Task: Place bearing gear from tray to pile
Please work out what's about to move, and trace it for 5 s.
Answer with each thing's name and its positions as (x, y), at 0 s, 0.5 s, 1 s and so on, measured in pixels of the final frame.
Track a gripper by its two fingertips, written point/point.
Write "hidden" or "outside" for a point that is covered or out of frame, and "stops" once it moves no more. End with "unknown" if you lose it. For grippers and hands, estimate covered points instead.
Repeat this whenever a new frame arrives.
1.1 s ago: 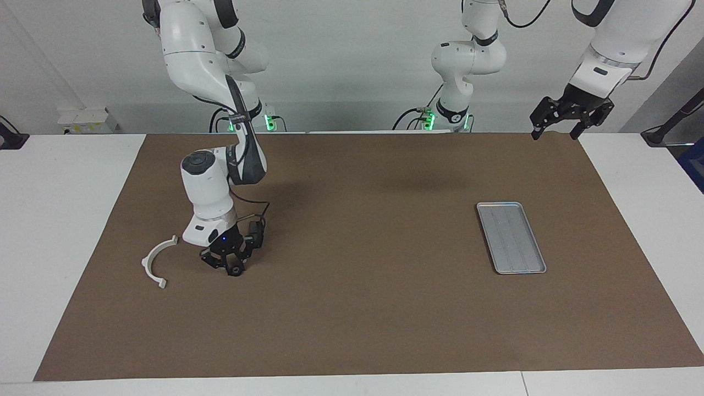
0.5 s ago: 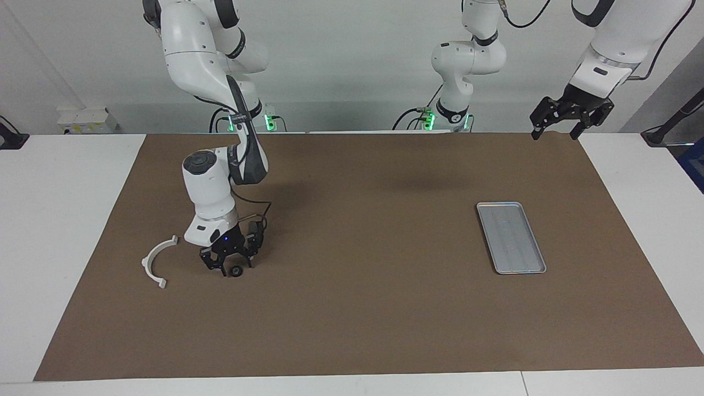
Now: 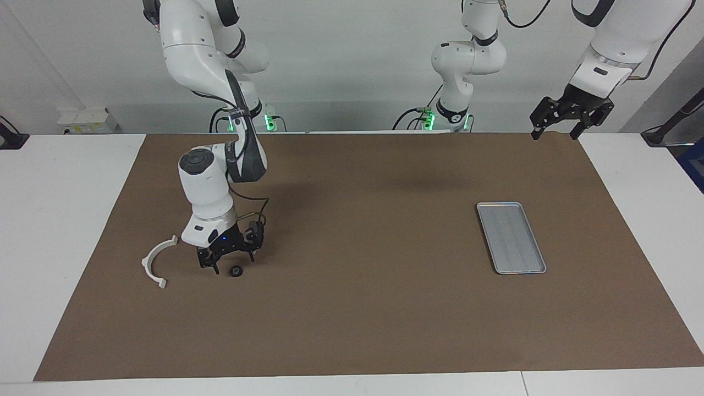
robot's right gripper: (217, 270)/(249, 259) (207, 255)/(242, 243) (199, 238)/(236, 227) (194, 233)/(231, 223) (191, 187)/(229, 179) (186, 142)/(225, 139) (186, 133)/(224, 132) (175, 143)/(216, 143) stops

